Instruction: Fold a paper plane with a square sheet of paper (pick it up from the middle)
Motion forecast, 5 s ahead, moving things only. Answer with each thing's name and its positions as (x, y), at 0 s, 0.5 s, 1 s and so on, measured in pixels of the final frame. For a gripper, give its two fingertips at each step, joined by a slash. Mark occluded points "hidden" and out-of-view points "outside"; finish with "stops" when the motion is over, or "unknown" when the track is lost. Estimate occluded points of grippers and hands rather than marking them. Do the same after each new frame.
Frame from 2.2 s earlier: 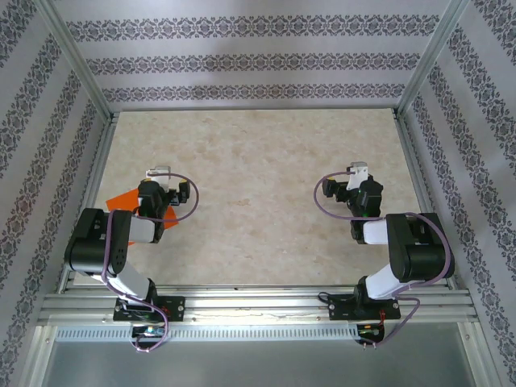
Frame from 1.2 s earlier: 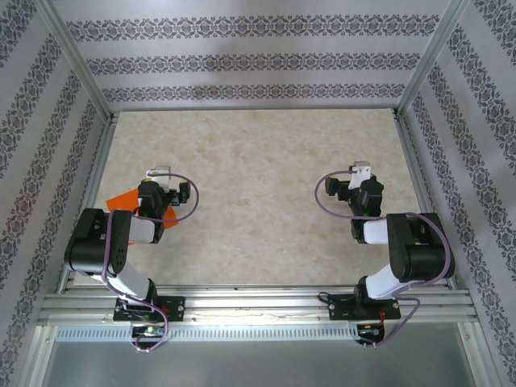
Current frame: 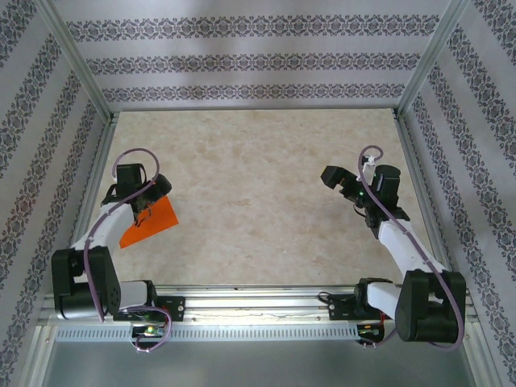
orange square paper sheet: (141, 213) (141, 213) (168, 206) (192, 205) (214, 206) (237, 208) (241, 208) stops
robot's left gripper: (143, 201)/(163, 186) (153, 211)/(173, 193) (177, 211)/(199, 198) (235, 214)/(259, 206) (247, 213)/(272, 205) (225, 198)/(252, 198) (229, 206)/(255, 208) (227, 211)/(254, 213) (227, 212)/(252, 213) (227, 212)/(253, 213) (228, 201)/(255, 202)
robot's right gripper: (323, 171)/(339, 180) (307, 175)/(320, 186) (299, 182)/(313, 193) (301, 189)/(317, 202) (306, 191)/(322, 204) (280, 200)/(300, 207) (280, 203)/(302, 210) stops

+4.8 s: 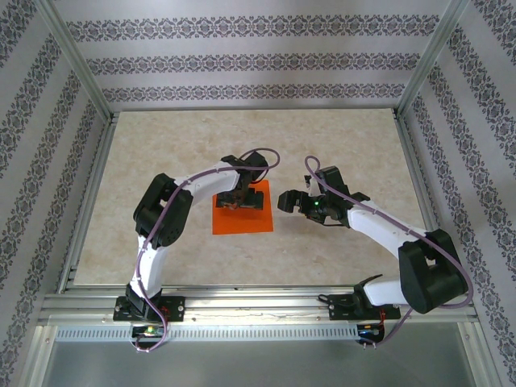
orange square paper sheet: (242, 207) (242, 207) (242, 207) (243, 207) (247, 208) (264, 205) (286, 200) (275, 209) (269, 211) (266, 212) (263, 213)
robot's left gripper: (226, 206)/(253, 208) (228, 206)/(254, 206) (229, 208)/(254, 207) (231, 207)/(252, 207) (239, 208)/(250, 208) (258, 200)/(269, 199) (278, 199)/(286, 195) (265, 210)/(275, 206) (254, 213)/(269, 209) (248, 210)/(262, 208) (244, 213)/(257, 212)
robot's right gripper: (279, 205)/(301, 213) (280, 206)/(301, 214) (280, 206)/(301, 214) (281, 206)/(302, 214) (289, 203)/(310, 212) (319, 197)/(337, 212) (310, 190)/(323, 204) (293, 201)/(304, 210) (288, 203)/(299, 212) (285, 204)/(296, 212) (283, 205)/(294, 213)

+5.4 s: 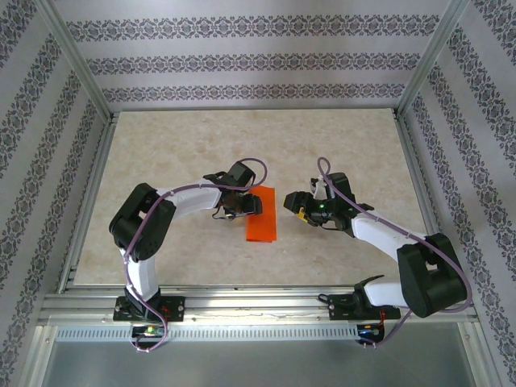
robot's right gripper: (283, 204)/(294, 213) (283, 204)/(295, 213) (283, 204)/(295, 213) (284, 207)/(294, 214) (283, 208)/(291, 214) (281, 212)/(284, 215) (282, 212)/(285, 214) (282, 211)/(285, 214) (281, 213)/(282, 213) (269, 211)/(269, 211) (267, 214)/(267, 214)

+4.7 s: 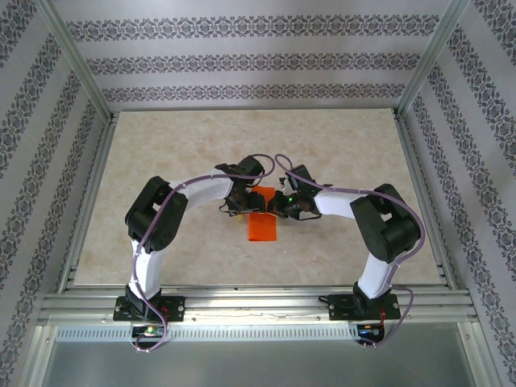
robot's left gripper: (242, 215)/(259, 213) (242, 215)/(259, 213) (239, 207)/(254, 205) (254, 203)/(255, 203) (252, 212)/(254, 211) (249, 213)/(252, 212) (252, 211)/(255, 210) (248, 222)/(248, 222) (251, 219)/(252, 219) (248, 228)/(248, 228) (255, 227)/(255, 227)

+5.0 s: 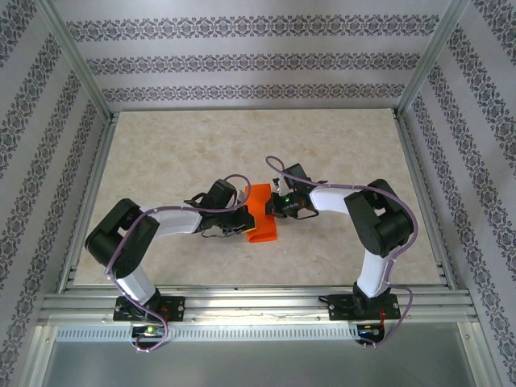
robot's left gripper: (255, 227)/(255, 227) (250, 237)/(251, 237) (253, 232)/(254, 232) (249, 244)/(250, 244) (253, 223)/(255, 223) (250, 214)/(251, 214) (249, 212)/(252, 211) (247, 204)/(250, 203) (249, 200)/(252, 200) (247, 198)/(249, 197) (246, 197)/(248, 195)

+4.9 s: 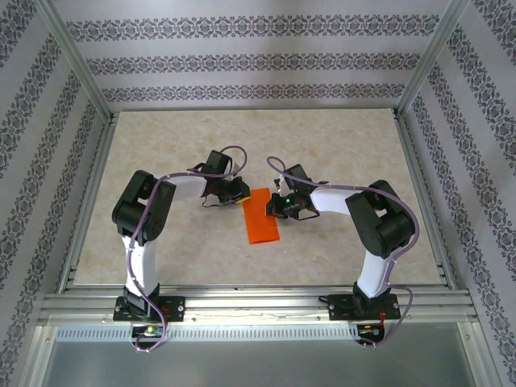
robot's left gripper: (246, 197)/(249, 196) (243, 194)/(246, 192) (239, 189)/(242, 187) (243, 196)/(244, 196) (252, 226)/(252, 226) (246, 233)/(246, 233) (255, 243)/(255, 243) (258, 223)/(260, 223) (252, 200)/(254, 199) (250, 203)/(252, 202) (250, 205)/(252, 204)
robot's right gripper: (268, 214)/(268, 214) (268, 214)/(268, 214) (268, 215)/(268, 215) (268, 215)/(269, 215) (268, 215)/(269, 215) (268, 215)/(269, 215) (268, 215)/(269, 215) (268, 216)/(268, 216) (272, 202)/(274, 203) (284, 223)/(289, 226) (276, 231)/(282, 235)

